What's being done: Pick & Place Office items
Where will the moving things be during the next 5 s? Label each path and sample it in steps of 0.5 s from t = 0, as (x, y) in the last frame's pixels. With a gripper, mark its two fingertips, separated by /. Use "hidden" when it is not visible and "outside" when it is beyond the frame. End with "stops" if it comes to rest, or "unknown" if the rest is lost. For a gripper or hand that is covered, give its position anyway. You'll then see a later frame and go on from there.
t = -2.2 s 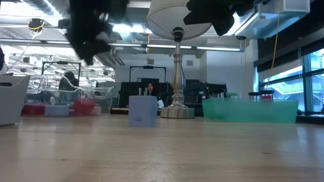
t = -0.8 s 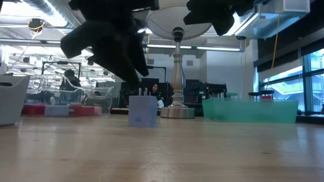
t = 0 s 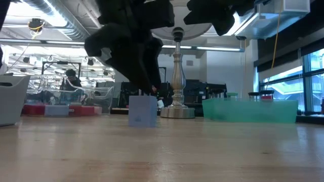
pale blue box with pins: (143, 111) (143, 111) (140, 111) (122, 64) (84, 45) (75, 48) (76, 61) (78, 76) (75, 88) (67, 93) (66, 96)
robot's left gripper: (159, 88)/(150, 93) (153, 103)/(145, 108) (146, 111)/(139, 116) (131, 66)/(132, 67) (74, 42)/(79, 44) (73, 47)/(79, 49) (76, 58)/(83, 61) (78, 75)/(84, 79) (75, 84)/(82, 86) (62, 92)/(69, 94) (63, 89)/(72, 92)

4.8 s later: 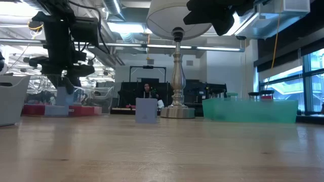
pale blue box with pins: (146, 111) (146, 111) (146, 111) (146, 111) (146, 111) (146, 111) (146, 111) (147, 105) (150, 77) (139, 64) (105, 73)
robot's left gripper: (62, 91)/(71, 93) (81, 66)/(90, 68) (132, 43)/(135, 37) (128, 71)/(126, 71) (130, 77)/(127, 82) (134, 84)/(135, 92) (140, 99)/(140, 103) (147, 112)/(148, 113) (148, 108)/(150, 106) (130, 44)/(134, 42) (83, 59)/(90, 59)

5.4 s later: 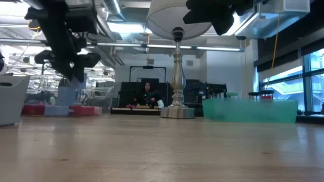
pale blue box with pins: (66, 96) (62, 97) (55, 101) stops
pale blue box with pins: (78, 81) (84, 85) (86, 89) (82, 98) stops
robot's left gripper: (75, 81)/(82, 82) (85, 84)/(92, 84) (82, 89)/(88, 89) (77, 98)/(84, 99) (82, 83)/(92, 83) (92, 66)/(99, 61) (115, 7)/outside outside outside stops
robot's right gripper: (188, 7)/(185, 21) (188, 7)/(185, 20) (188, 7)/(185, 20) (188, 7)/(185, 20) outside/(179, 11) outside outside (297, 70)/(271, 82) outside outside outside/(315, 86)

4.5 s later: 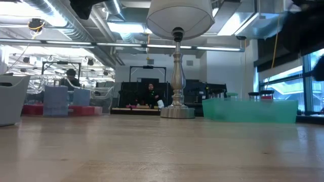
robot's left gripper: outside outside outside outside (128, 1)/outside (127, 5)/outside (128, 5)/outside (128, 7)/outside (128, 7)/outside stops
robot's right gripper: outside outside/(315, 86) outside outside outside outside outside outside outside outside outside

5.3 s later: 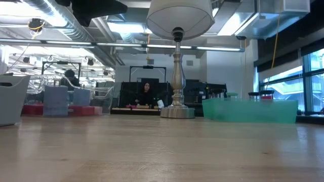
hourglass with orange sand: hidden hidden hidden hidden hidden hidden hidden (300, 66) (258, 64) (242, 84) (241, 97)
robot's left gripper: (127, 9)/outside (126, 13)/outside (126, 13)/outside (126, 14)/outside (126, 14)/outside (126, 14)/outside (126, 14)/outside (126, 14)/outside (125, 15)/(123, 1) stops
robot's right gripper: outside outside outside outside outside outside outside outside (254, 51)/(261, 49) (239, 78)/(246, 75) (235, 90)/(242, 88)

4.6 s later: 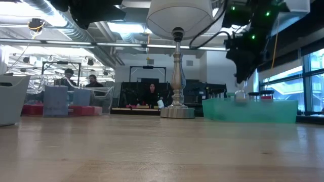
hourglass with orange sand: (241, 89) (242, 99) (244, 104) stops
grey plastic basket: (11, 100) (11, 100) (11, 100) (11, 100) (11, 100) (11, 100) (11, 100) (11, 100) (11, 100) (9, 100) (5, 99)
robot's left gripper: (125, 16)/(122, 3) (125, 16)/(122, 3) (124, 19)/(123, 8) outside outside outside (69, 12)/(67, 1) (65, 57)/(66, 46) (62, 72)/(61, 61) (62, 78)/(59, 71) (48, 89)/(40, 80)
robot's right gripper: (237, 82)/(244, 80) (233, 90)/(240, 88) (231, 87)/(239, 85) (227, 47)/(234, 49) (243, 30)/(249, 34) (253, 68)/(259, 70) (255, 73)/(257, 79) (257, 75)/(261, 84) (271, 82)/(268, 92) (282, 85)/(276, 96) (282, 85)/(276, 96)

